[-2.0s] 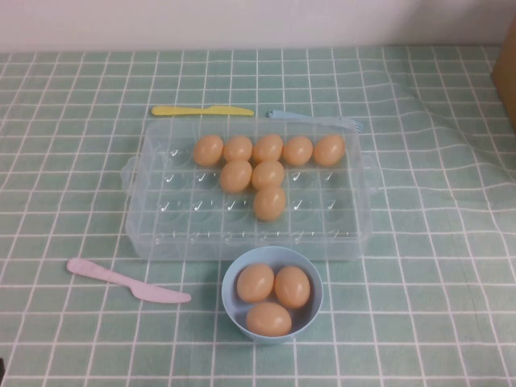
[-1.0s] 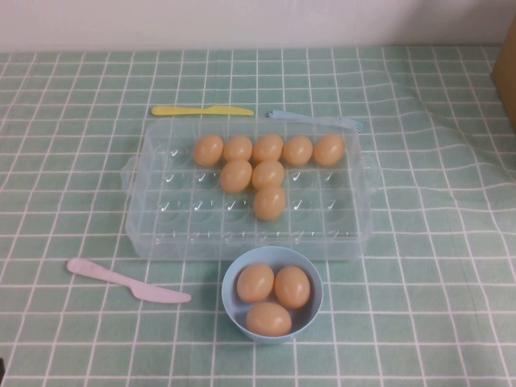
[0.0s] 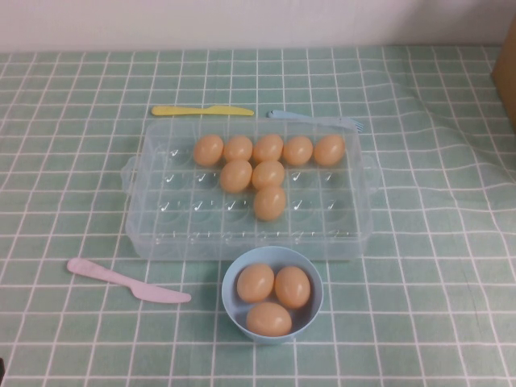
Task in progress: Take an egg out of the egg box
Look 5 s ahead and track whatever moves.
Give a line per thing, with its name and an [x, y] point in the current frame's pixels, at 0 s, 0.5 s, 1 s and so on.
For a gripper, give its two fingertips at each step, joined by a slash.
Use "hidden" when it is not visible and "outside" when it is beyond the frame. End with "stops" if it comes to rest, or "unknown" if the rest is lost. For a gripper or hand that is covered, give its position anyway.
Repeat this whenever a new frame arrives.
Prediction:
brown egg: [269, 203] [269, 203] [269, 203] [269, 203] [269, 203] [269, 203] [269, 203] [269, 204] [268, 202] [267, 169] [302, 252]
robot's right gripper: outside outside [345, 265]/[345, 265] [266, 220]/[284, 217] [247, 198]/[290, 193] [254, 204]/[295, 200] [249, 198]/[289, 195] [250, 203]/[284, 202] [255, 205]/[282, 203] [254, 161]/[286, 157] [290, 255]/[323, 244]

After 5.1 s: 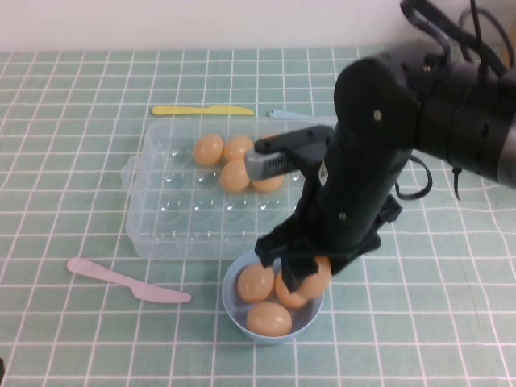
brown egg: [311, 275] [293, 293] [296, 294] [297, 301] stops
robot's right gripper: [294, 278]/[327, 266] [277, 296]/[309, 286] [280, 297]/[312, 289] [279, 301]/[315, 292] [283, 289]/[320, 280] [357, 283]/[362, 282] outside outside outside outside outside

